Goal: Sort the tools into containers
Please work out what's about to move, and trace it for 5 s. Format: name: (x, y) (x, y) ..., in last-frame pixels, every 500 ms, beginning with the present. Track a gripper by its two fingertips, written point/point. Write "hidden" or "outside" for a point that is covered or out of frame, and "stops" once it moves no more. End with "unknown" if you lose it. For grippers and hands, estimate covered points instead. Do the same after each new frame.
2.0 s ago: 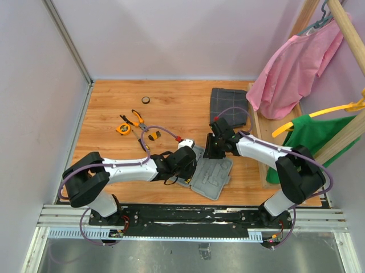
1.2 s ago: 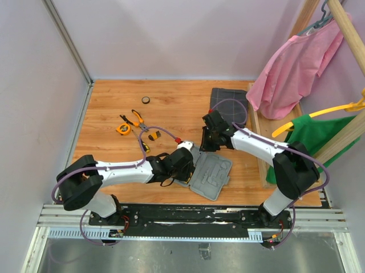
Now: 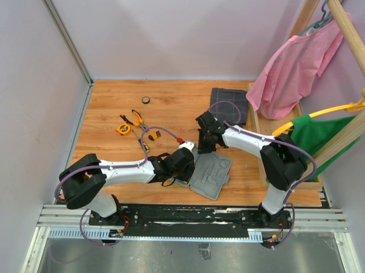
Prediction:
robot's left gripper: (187, 174)/(191, 175) (188, 173)/(192, 175) (189, 173)/(192, 175) (191, 174)/(194, 175) (193, 175)/(196, 176) (194, 176)/(197, 177) (193, 176)/(197, 177) (196, 176)/(199, 177) (197, 175)/(200, 176) (193, 173)/(197, 174) (189, 164)/(196, 167)

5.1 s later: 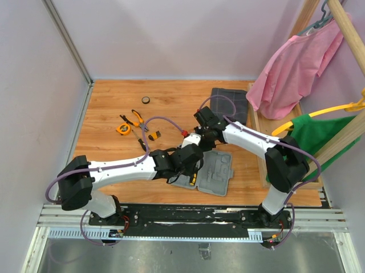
gray plastic tool case: (201, 169) (201, 169) (201, 169) (201, 165) (201, 164) stops
black and yellow screwdriver: (196, 169) (196, 169) (196, 168) (195, 166) (195, 164) stops
robot's left gripper: (187, 165)/(193, 167) (169, 169)/(177, 170) (167, 173)/(176, 174) (173, 176)/(182, 178) (170, 171)/(180, 173) (169, 172)/(179, 174) (171, 174)/(179, 176) (171, 173)/(179, 175) (169, 168)/(177, 169) stops
robot's right gripper: (196, 152)/(199, 152) (200, 162)/(204, 161) (197, 165)/(202, 165) (194, 158)/(200, 158) (199, 153)/(207, 152) (196, 167)/(201, 166) (196, 170)/(199, 169) (196, 168)/(200, 167) (194, 160)/(196, 159) (190, 152)/(192, 152) (192, 149)/(193, 149)

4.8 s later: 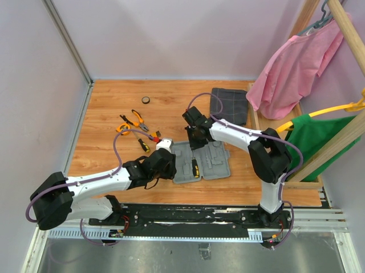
robot's left gripper: (169, 169)/(176, 170) (169, 169)/(176, 171) (169, 169)/(176, 171) (179, 152)/(187, 153) (181, 146)/(189, 146) (187, 145)/(195, 145) (187, 146)/(195, 146) (188, 147)/(195, 147) (189, 148)/(193, 148) stops
robot's right gripper: (192, 149)/(193, 149) (192, 149)/(192, 149) (191, 149)/(193, 149) (200, 154)/(202, 154) (198, 165)/(201, 165) (196, 165)/(200, 165) (195, 167)/(198, 167) (195, 169)/(198, 169) stops

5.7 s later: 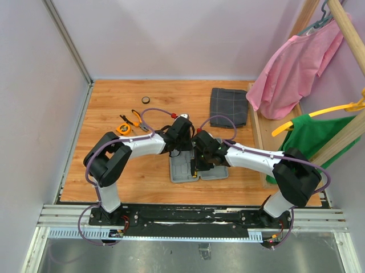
black and yellow screwdriver: (193, 161) (193, 161) (193, 160) (193, 158) (194, 157) (194, 156) (194, 156) (194, 162) (196, 166) (198, 168) (198, 168)
robot's left gripper: (190, 147)/(192, 147) (191, 147)/(191, 147) (191, 147)/(192, 147) (193, 147)/(193, 147) (195, 148)/(195, 148) (197, 146)/(197, 147) (197, 146)/(198, 146) (190, 151)/(190, 151) (183, 156)/(185, 156) (172, 149)/(177, 150) (163, 158)/(172, 159)
robot's right gripper: (194, 170)/(196, 170) (194, 170)/(195, 170) (194, 169)/(195, 169) (195, 168)/(195, 168) (195, 167)/(195, 167) (195, 166)/(195, 166) (195, 165)/(195, 165) (199, 171)/(199, 171) (203, 175)/(204, 175) (209, 169)/(213, 168) (219, 177)/(227, 177)

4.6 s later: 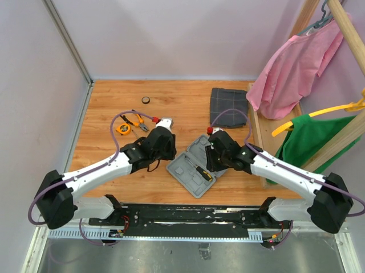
robot's left gripper: (169, 150)/(176, 151) (164, 159)/(173, 160) (168, 163)/(177, 165) (167, 172)/(176, 174) (168, 180)/(178, 184) (171, 151)/(183, 157) (182, 146)/(187, 157) (181, 157)/(182, 162) (183, 155)/(184, 160) (183, 158)/(183, 163) (181, 139)/(185, 145)
robot's right gripper: (208, 167)/(213, 166) (220, 178)/(228, 179) (217, 172)/(224, 175) (212, 160)/(220, 161) (211, 150)/(222, 149) (215, 137)/(226, 135) (209, 143)/(216, 137) (208, 157)/(209, 154) (208, 163)/(209, 161) (208, 169)/(209, 167) (208, 155)/(212, 149)

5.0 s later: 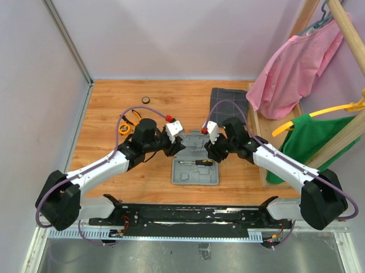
robot's left gripper: (182, 141)/(186, 147) (164, 143)/(171, 145) (154, 143)/(162, 145) (153, 144)/(161, 145) (150, 143)/(158, 144) (148, 146)/(157, 146) (148, 147)/(158, 146) (150, 148)/(159, 147) (157, 153)/(165, 153) (180, 172)/(187, 172) (188, 172)/(195, 172)
robot's right gripper: (208, 157)/(212, 150) (191, 157)/(195, 148) (187, 165)/(188, 154) (188, 165)/(189, 156) (189, 162)/(195, 156) (190, 155)/(199, 155) (190, 154)/(199, 156) (189, 154)/(200, 157) (193, 150)/(201, 150) (192, 149)/(197, 148) (192, 152)/(195, 152)

